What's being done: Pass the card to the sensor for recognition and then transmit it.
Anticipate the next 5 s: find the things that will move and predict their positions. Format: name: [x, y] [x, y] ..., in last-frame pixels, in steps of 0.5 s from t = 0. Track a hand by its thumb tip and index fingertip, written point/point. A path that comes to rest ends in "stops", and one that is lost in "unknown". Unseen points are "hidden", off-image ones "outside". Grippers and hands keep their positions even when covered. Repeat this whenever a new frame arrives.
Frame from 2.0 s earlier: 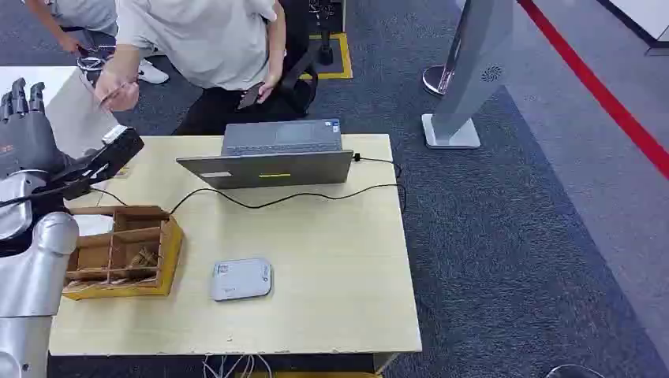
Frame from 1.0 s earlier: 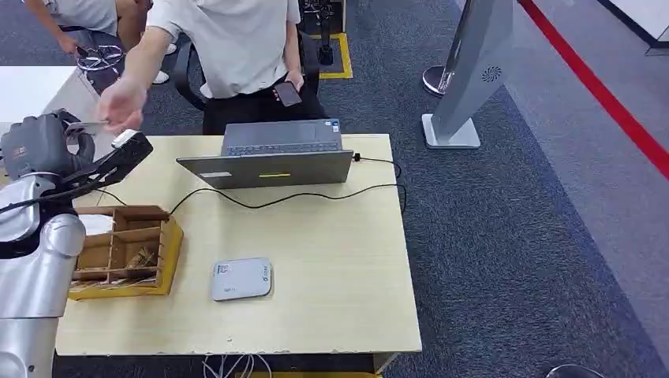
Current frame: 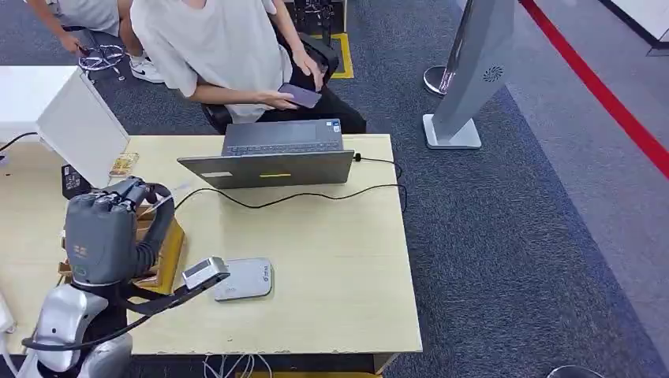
white card: [167, 198] [207, 236] [238, 261] [244, 274] [235, 250] [181, 185] [73, 98] [81, 74] [88, 81] [91, 84] [98, 93]
robot hand: [166, 202]/[163, 191] [208, 239]/[206, 228] [230, 264]/[227, 250] [235, 271]/[233, 258] [233, 254]/[231, 240] [180, 188]/[177, 178] [81, 95]/[77, 85] [79, 79]/[75, 69] [84, 88]/[81, 77] [86, 90]/[83, 79] [92, 100]/[89, 90]
human hand on the left: [293, 97]/[297, 107] [289, 101]/[292, 113] [272, 109]/[275, 116] [268, 117]/[262, 122] [276, 120]/[270, 125] [225, 105]/[220, 116] [152, 104]/[143, 121] [83, 65]/[87, 81] [88, 74]/[94, 89] [90, 76]/[95, 91] [96, 86]/[102, 100]
human hand on the right: [306, 73]/[319, 89] [301, 57]/[322, 52] [275, 94]/[290, 100] [272, 102]/[285, 111] [286, 103]/[301, 110] [294, 113]/[308, 119] [296, 112]/[313, 117] stops

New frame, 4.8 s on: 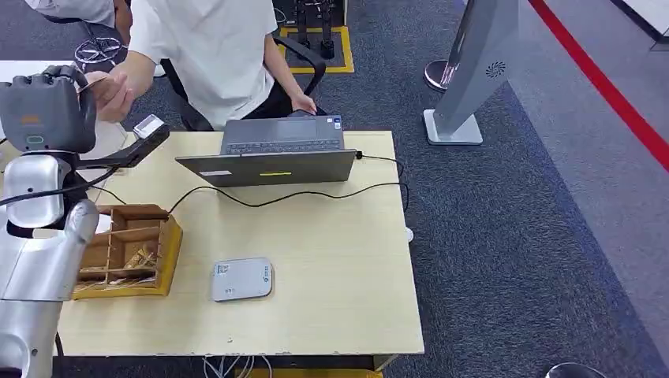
white card: [91, 84] [112, 112] [128, 135] [129, 142] [141, 136] [162, 139] [173, 146] [176, 150] [187, 161] [191, 166] [191, 167]
robot hand: [86, 90]/[83, 79] [106, 121]/[102, 111] [121, 146]/[117, 137] [123, 154]/[119, 144] [130, 163]/[120, 139] [133, 171]/[95, 112] [135, 180]/[88, 109] [137, 189]/[91, 119] [137, 190]/[89, 120] [137, 190]/[89, 120] [156, 276]/[126, 245]
human hand on the left: [90, 76]/[95, 91] [109, 106]/[116, 120] [123, 129]/[132, 143] [124, 136]/[133, 150] [137, 131]/[142, 144] [159, 133]/[153, 140] [171, 138]/[160, 143] [176, 141]/[164, 147] [193, 148]/[181, 157] [199, 150]/[187, 160] [202, 152]/[186, 163]

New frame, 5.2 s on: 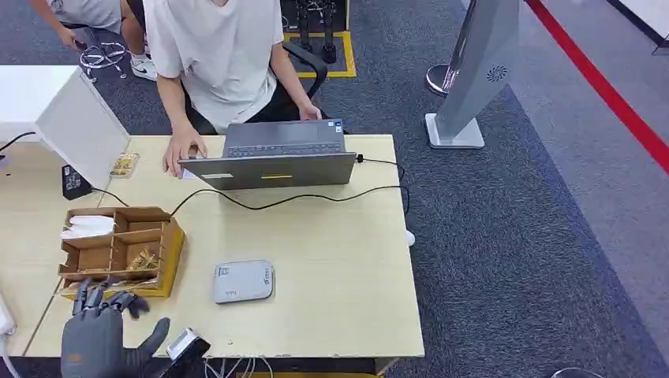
robot hand: [165, 320]/[145, 307] [168, 350]/[139, 285] [162, 355]/[132, 290] [140, 357]/[103, 293] [108, 354]/[62, 294] [109, 350]/[66, 290] [128, 335]/[89, 276] [149, 322]/[114, 264] [164, 315]/[133, 257] [155, 328]/[122, 272] [143, 321]/[108, 268]
human hand on the left: [204, 154]/[186, 165] [204, 154]/[186, 165] [204, 154]/[186, 165] [204, 154]/[186, 165] [204, 154]/[186, 165] [203, 155]/[186, 165] [177, 168]/[158, 179] [143, 186]/[119, 199] [122, 196]/[100, 209] [156, 176]/[158, 188] [160, 177]/[162, 190]

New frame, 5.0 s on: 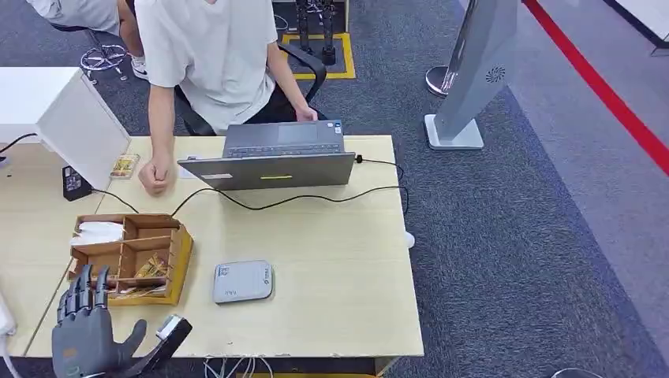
robot hand: [142, 321]/[107, 267] [121, 319]/[81, 267] [121, 313]/[81, 261] [126, 308]/[86, 258] [127, 307]/[89, 256] [130, 306]/[93, 254] [131, 305]/[96, 253] [132, 303]/[100, 252] [129, 301]/[107, 261] [121, 297]/[118, 280] [117, 295]/[122, 287]

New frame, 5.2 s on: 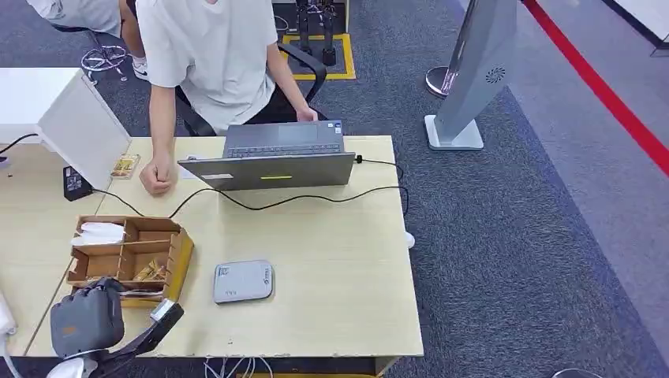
robot hand: [117, 294]/[122, 287] [111, 269]/[120, 262] [116, 264]/[122, 247] [141, 290]/[133, 248] [165, 315]/[143, 250] [165, 315]/[145, 252] [160, 311]/[139, 252] [142, 314]/[118, 255] [132, 314]/[105, 256] [136, 308]/[107, 252] [138, 307]/[109, 250]

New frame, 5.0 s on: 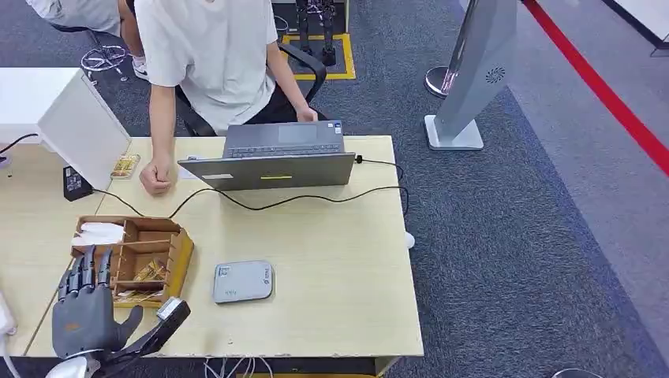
robot hand: [138, 307]/[109, 250] [136, 305]/[108, 247] [133, 302]/[110, 256] [125, 295]/[112, 263] [116, 286]/[114, 270] [101, 265]/[107, 257] [104, 250]/[100, 239] [127, 272]/[105, 226] [142, 298]/[117, 230] [146, 308]/[123, 243] [149, 317]/[126, 255]
human hand on the left: [162, 179]/[166, 190] [162, 179]/[166, 190] [162, 179]/[166, 190] [163, 179]/[167, 190] [164, 179]/[167, 190] [164, 180]/[167, 190] [146, 171]/[158, 179] [134, 163]/[160, 174] [151, 171]/[163, 183] [161, 177]/[162, 190] [160, 177]/[161, 191]

